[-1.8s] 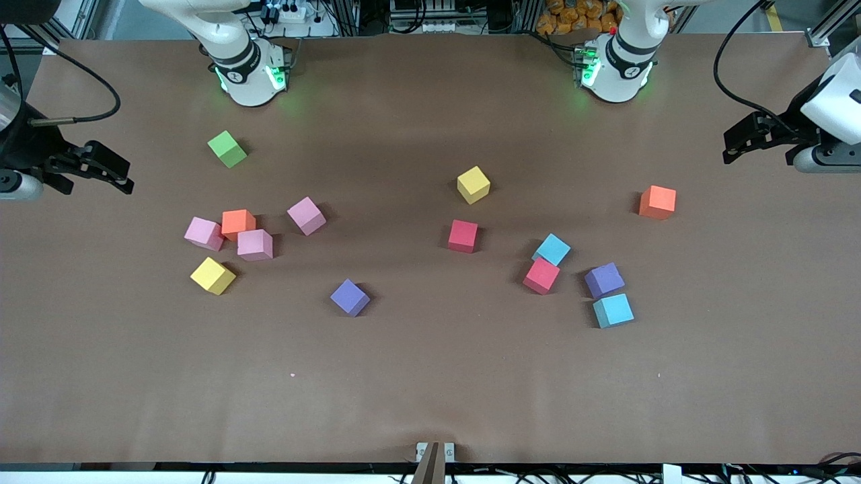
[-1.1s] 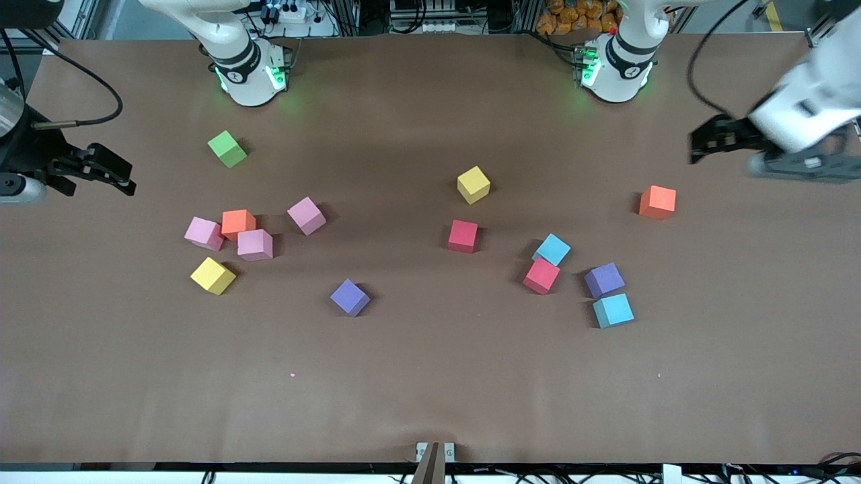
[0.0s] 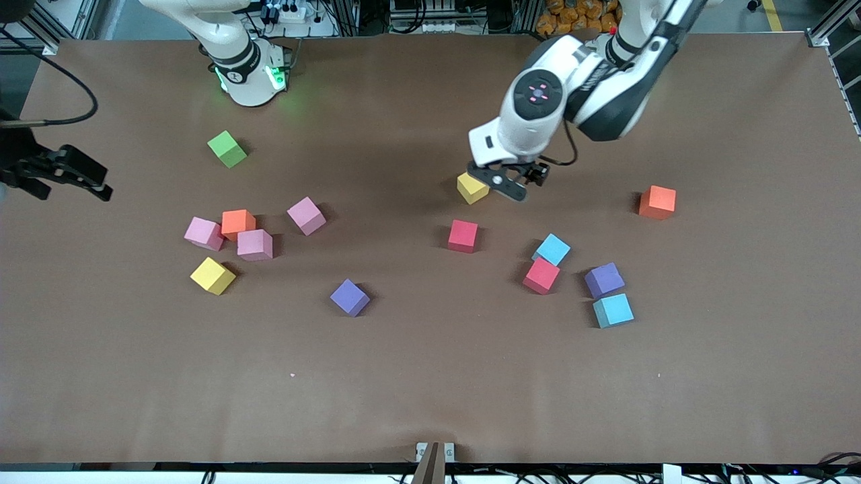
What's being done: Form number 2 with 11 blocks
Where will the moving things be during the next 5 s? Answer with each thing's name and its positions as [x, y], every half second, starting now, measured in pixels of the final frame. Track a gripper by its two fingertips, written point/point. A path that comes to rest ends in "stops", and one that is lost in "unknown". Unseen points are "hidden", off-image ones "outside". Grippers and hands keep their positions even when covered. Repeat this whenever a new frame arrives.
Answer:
yellow block: [472, 184] [472, 184] [472, 184] [472, 184] [471, 186] [472, 189] [457, 168] [440, 145] [432, 138] stops
robot's left gripper: [491, 161]/[525, 180] [481, 165]/[508, 187] [471, 164]/[496, 187] [463, 164]/[486, 187] [463, 169]/[486, 192] [467, 173]/[486, 193] [457, 171]/[475, 178] [427, 137]/[446, 139] [416, 133]/[434, 130] [417, 140]/[435, 137] [418, 137]/[436, 137]
robot's right gripper: [52, 195]/[109, 196] [40, 205]/[95, 209] [57, 234]/[107, 240] [106, 258]/[150, 263] [149, 268]/[189, 271] [177, 273]/[215, 274] [179, 270]/[218, 271] [173, 248]/[212, 248] [199, 228]/[234, 227] [215, 236]/[250, 233] [226, 244]/[261, 240]

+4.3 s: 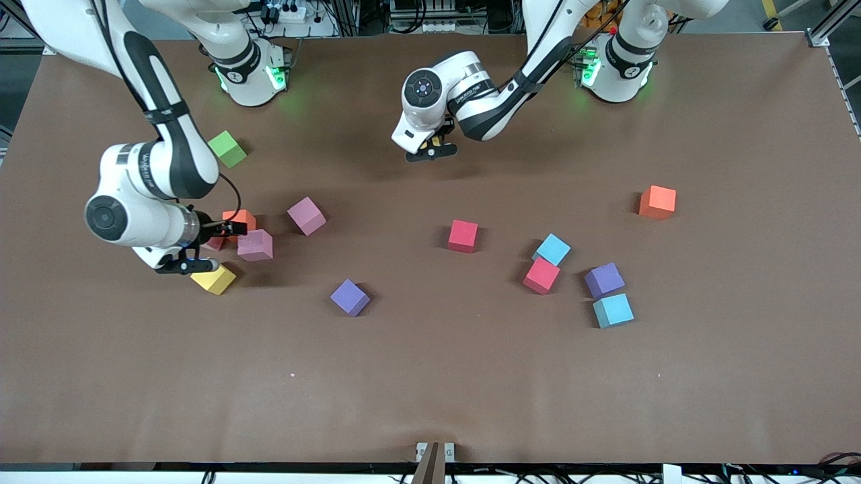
pink block: [254, 245] [254, 245] [254, 245] [254, 245] [253, 246] [263, 234] [320, 196] [383, 156] [405, 141] stops
robot's left gripper: [417, 139]/[435, 135] [417, 138]/[435, 137] [416, 138]/[438, 138] [415, 141]/[450, 139] [456, 174]/[494, 163] [495, 215]/[529, 196] [511, 242]/[542, 217] [517, 251]/[546, 225] [532, 258]/[561, 230] [544, 259]/[573, 229] [550, 258]/[578, 227]
robot's right gripper: [208, 233]/[243, 231] [224, 240]/[259, 237] [229, 246]/[263, 242] [236, 243]/[269, 240] [244, 242]/[266, 240] [247, 232]/[269, 228] [315, 192]/[335, 179] [373, 159]/[386, 141] [391, 145]/[399, 127] stops

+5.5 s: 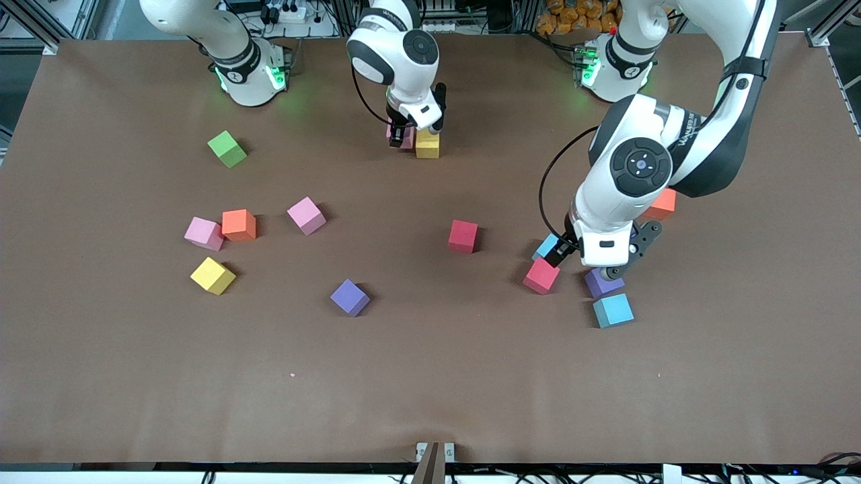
red block: [463, 237] [463, 237] [463, 237] [463, 237] [463, 237] [463, 237] [462, 237] [461, 234] [461, 219] [461, 205] [460, 185]
robot's left gripper: [555, 258]/[583, 227] [549, 258]/[571, 224] [523, 260]/[538, 224] [499, 266]/[509, 230] [475, 261]/[484, 227] [468, 258]/[475, 224] [461, 254]/[467, 220] [458, 251]/[464, 218] [459, 248]/[465, 223] [460, 218]/[465, 197] [459, 177]/[461, 158]
robot's right gripper: [393, 143]/[395, 124] [393, 147]/[395, 129] [397, 151]/[399, 133] [398, 153]/[400, 135] [401, 153]/[401, 132] [399, 153]/[400, 124] [367, 159]/[376, 128] [283, 205]/[308, 177] [210, 216]/[244, 200] [203, 212]/[239, 207] [205, 214]/[241, 210]

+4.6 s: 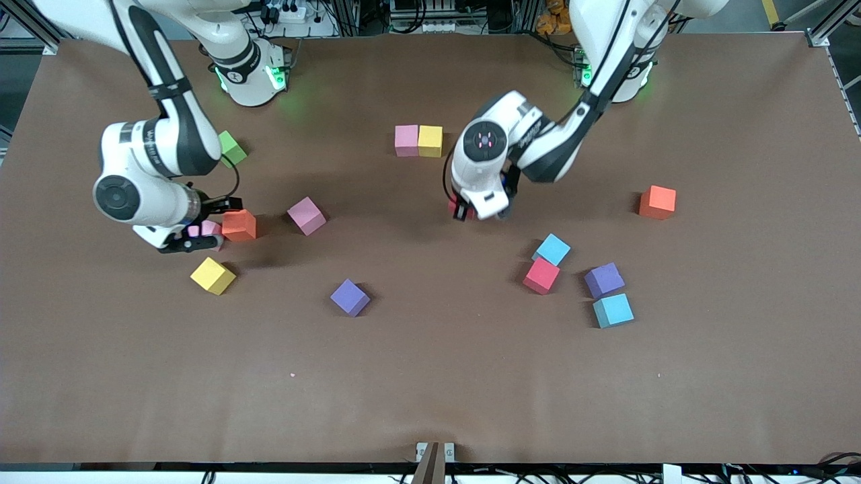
red block: [461, 203] [460, 182] [459, 161] [458, 151] [458, 148] [457, 144] stops
robot's left gripper: [460, 211]/[465, 190] [460, 176]/[461, 157] [458, 168]/[458, 150] [457, 165]/[456, 147] [455, 160]/[454, 142] [455, 155]/[454, 137] stops
robot's right gripper: [200, 212]/[236, 207] [208, 215]/[243, 211] [232, 222]/[268, 214] [241, 224]/[277, 215] [228, 227]/[263, 222] [223, 225]/[257, 220] stops

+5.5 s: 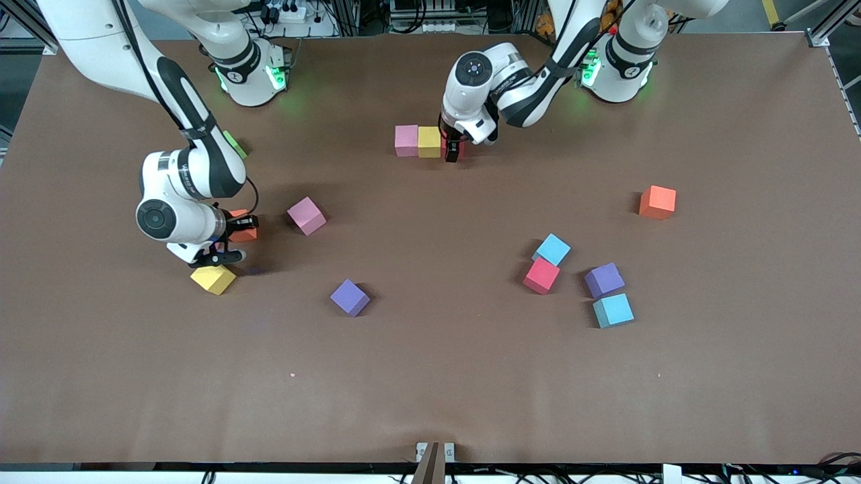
orange block: [239, 225] [244, 225] [266, 222] [307, 213] [357, 190] [416, 179] [444, 180] [450, 175] [452, 171] stops
robot's left gripper: [448, 157]/[448, 128] [446, 148]/[448, 118] [459, 167]/[466, 136] [492, 207]/[513, 178] [524, 241]/[559, 228] [532, 258]/[571, 261] [525, 266]/[561, 276] [526, 269]/[561, 283] [525, 268]/[559, 282] [523, 269]/[557, 283] [526, 278]/[548, 286]
robot's right gripper: [231, 229]/[251, 225] [233, 228]/[254, 223] [255, 225]/[276, 219] [293, 215]/[313, 209] [344, 192]/[365, 189] [405, 179]/[426, 178] [433, 176]/[453, 174] [439, 169]/[458, 168] stops

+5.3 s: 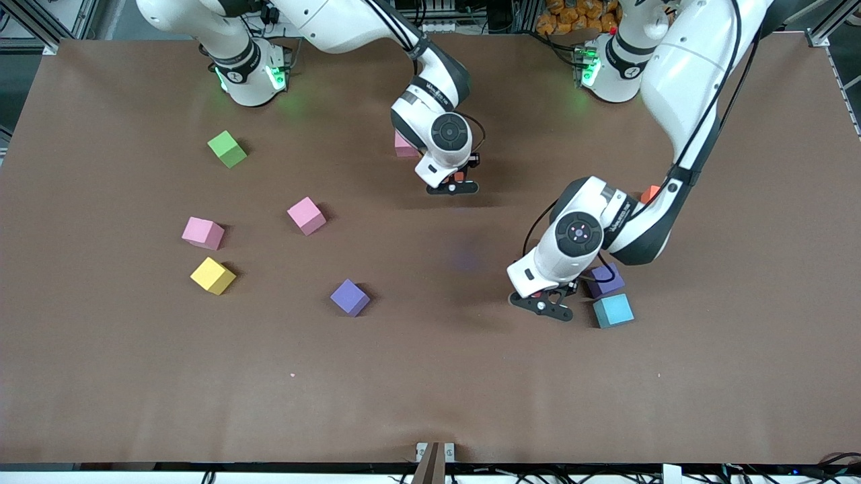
pinkish red block: [541, 281] hidden hidden hidden hidden hidden hidden [460, 204] [458, 201] [456, 196] [455, 194]
robot's left gripper: [524, 284]/[547, 291] [514, 278]/[539, 278] [506, 258]/[531, 257] [501, 254]/[525, 251] [490, 243]/[513, 237] [475, 230]/[498, 224] [462, 222]/[484, 217] [446, 210]/[467, 208] [443, 204]/[464, 202] [440, 198]/[461, 196] [443, 195]/[464, 194]
robot's right gripper: [442, 167]/[461, 166] [442, 166]/[461, 165] [434, 165]/[465, 164] [430, 168]/[464, 167] [384, 195]/[420, 190] [324, 238]/[360, 226] [296, 247]/[329, 231] [292, 226]/[323, 210] stops

